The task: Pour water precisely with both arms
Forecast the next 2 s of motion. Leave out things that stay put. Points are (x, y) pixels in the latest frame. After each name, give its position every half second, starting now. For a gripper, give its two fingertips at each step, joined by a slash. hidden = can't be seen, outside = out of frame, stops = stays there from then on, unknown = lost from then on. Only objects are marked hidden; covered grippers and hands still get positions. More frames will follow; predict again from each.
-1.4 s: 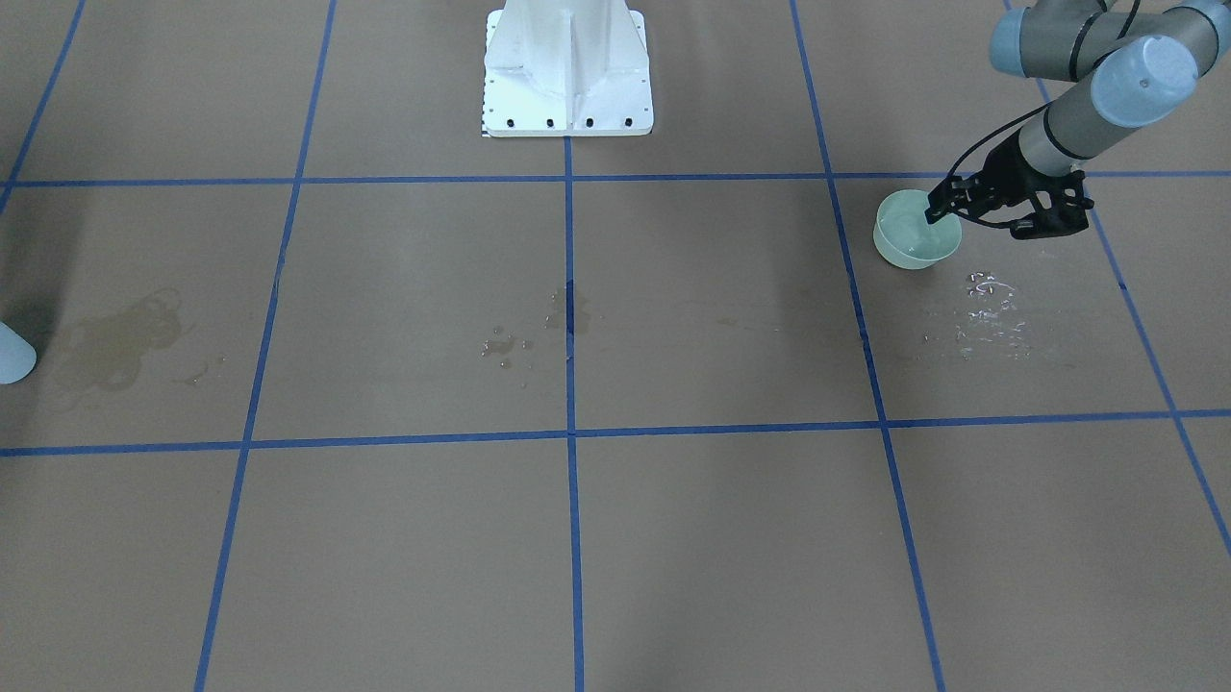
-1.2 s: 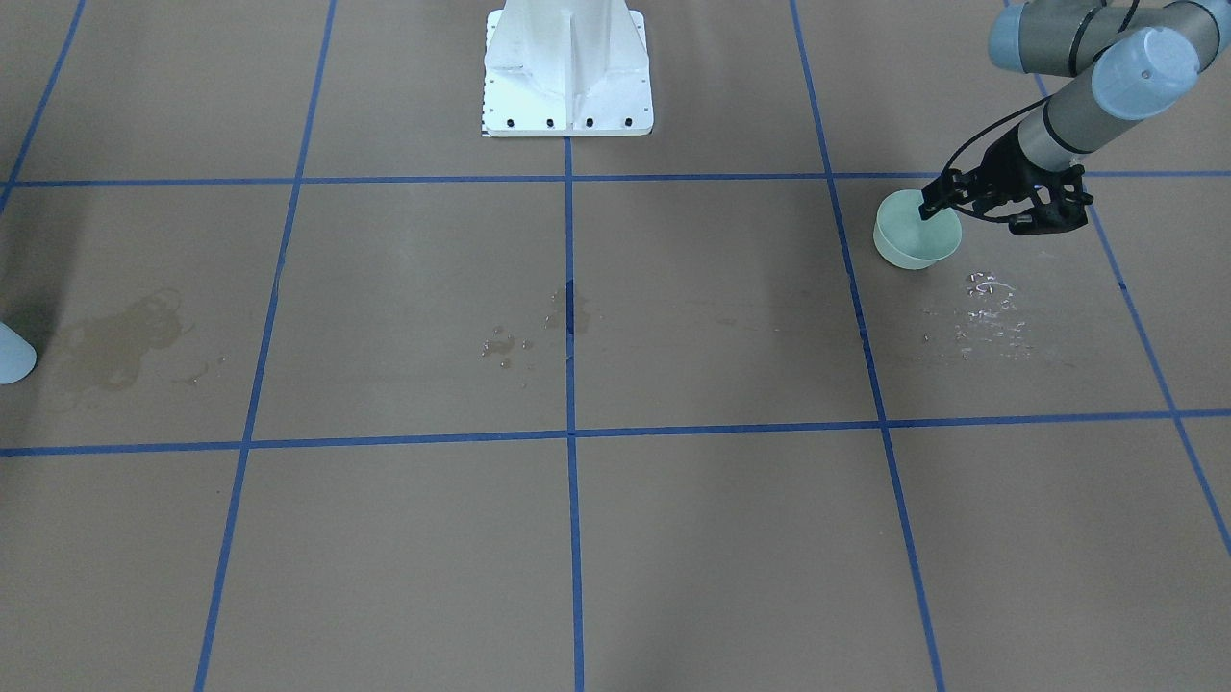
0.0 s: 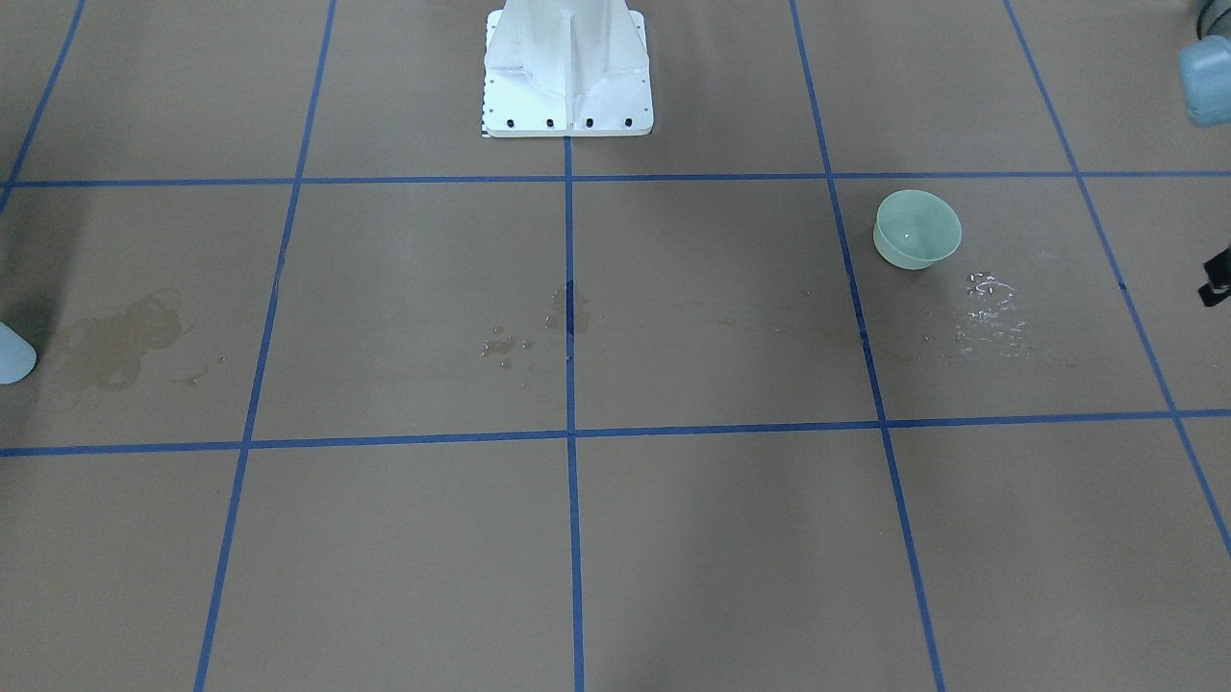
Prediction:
robot's left gripper: outside/(1209, 300) outside outside stops

